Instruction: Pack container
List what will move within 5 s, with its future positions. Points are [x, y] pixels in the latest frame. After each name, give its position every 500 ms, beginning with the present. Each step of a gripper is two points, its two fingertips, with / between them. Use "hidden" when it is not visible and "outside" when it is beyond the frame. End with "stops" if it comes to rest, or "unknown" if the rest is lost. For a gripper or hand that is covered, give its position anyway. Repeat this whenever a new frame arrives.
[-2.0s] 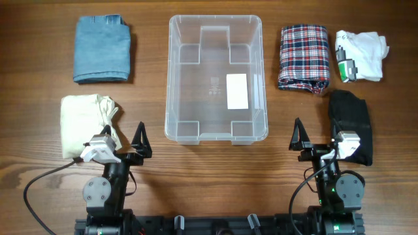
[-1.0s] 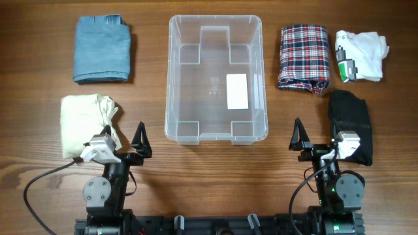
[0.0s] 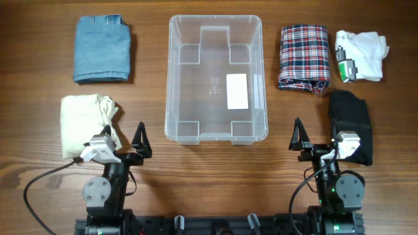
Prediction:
robot's right gripper: [298, 119]/[332, 120] [298, 119]/[332, 120] [298, 119]/[332, 120] [298, 119]/[332, 120] [305, 116]/[322, 123] [315, 106]/[338, 110] [316, 49]/[351, 64] [334, 47]/[373, 62] [362, 60]/[400, 81] [381, 89]/[412, 118] [388, 90]/[417, 121]

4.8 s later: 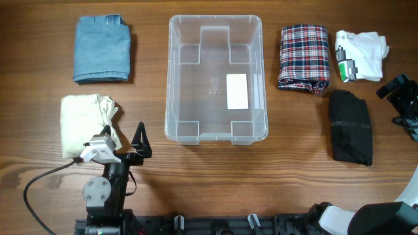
folded plaid cloth: [304, 58] [304, 58] [304, 58] [304, 58] [304, 58] [304, 58] [304, 58] [304, 58] [300, 57] [293, 56] [306, 27]
robot's right gripper: [387, 92]/[415, 122] [389, 71]/[416, 100] [352, 45]/[379, 62] [328, 48]/[356, 57] [314, 55]/[342, 58] [309, 55]/[336, 56] [307, 59]/[334, 61] [303, 61]/[327, 62] [300, 62]/[319, 64] [300, 58]/[304, 60] [316, 22]/[318, 25]

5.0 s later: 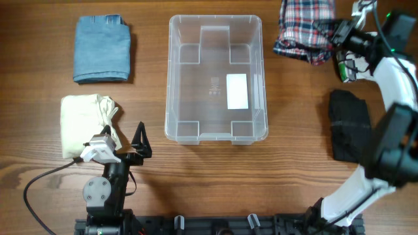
folded plaid cloth: [306, 27] [235, 39] [216, 48] [211, 56] [205, 64] [205, 68] [211, 74] [211, 74] [211, 74] [211, 74] [202, 74]
robot's right gripper: [316, 22]/[318, 25] [240, 36]/[245, 38] [203, 63]/[209, 65] [205, 57]/[212, 57] [199, 61]/[211, 62] [197, 62]/[219, 63] [229, 56]/[236, 56] [239, 64]/[239, 64] [238, 71]/[238, 71] [236, 78]/[236, 78] [226, 78]/[226, 78]

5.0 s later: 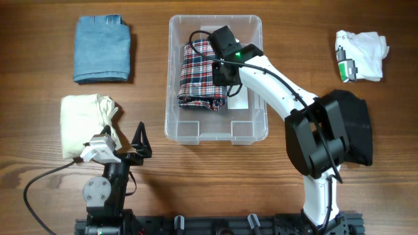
white shirt with green print: [361, 56] [361, 56] [361, 56] [361, 56] [361, 56] [361, 56] [361, 56] [356, 56] [332, 53] [320, 51] [319, 51]
robot's right gripper: [226, 78]/[226, 78] [222, 73]/[224, 73] [220, 72]/[224, 72] [277, 17]/[315, 23] [365, 14]/[404, 25] [377, 29]/[384, 32] [384, 41]/[385, 41] [368, 57]/[370, 58] [330, 53]/[332, 55] [347, 22]/[368, 44] [340, 40]/[363, 51]

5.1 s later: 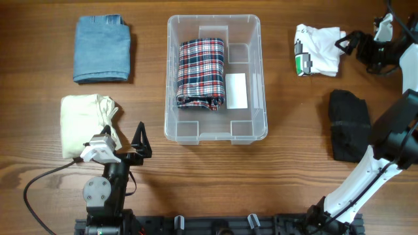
white shirt with green print: [319, 51] [319, 51] [319, 51] [319, 51] [321, 47] [325, 38] [329, 30] [304, 24] [242, 36] [224, 53] [227, 62]
robot's right gripper: [340, 43]/[361, 54] [332, 53]/[348, 66] [331, 53]/[346, 65] [325, 50]/[339, 61] [324, 51]/[335, 60] [325, 56]/[326, 58] [331, 47]/[330, 48] [331, 3]/[331, 4] [233, 38]/[235, 39] [223, 53]/[225, 53] [236, 60]/[247, 62]

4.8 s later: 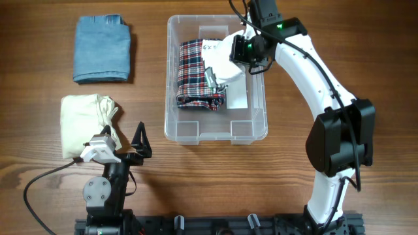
white shirt with green print: [224, 61] [232, 64] [234, 64] [234, 66] stops
robot's right gripper: [232, 59]/[239, 61] [243, 62]/[259, 63] [222, 54]/[233, 52] [214, 70]/[220, 68] [222, 67]/[229, 65] [223, 70]/[231, 68] [224, 67]/[236, 65] [229, 67]/[240, 65] [229, 72]/[239, 70] [225, 57]/[248, 54] [315, 39]/[357, 50]

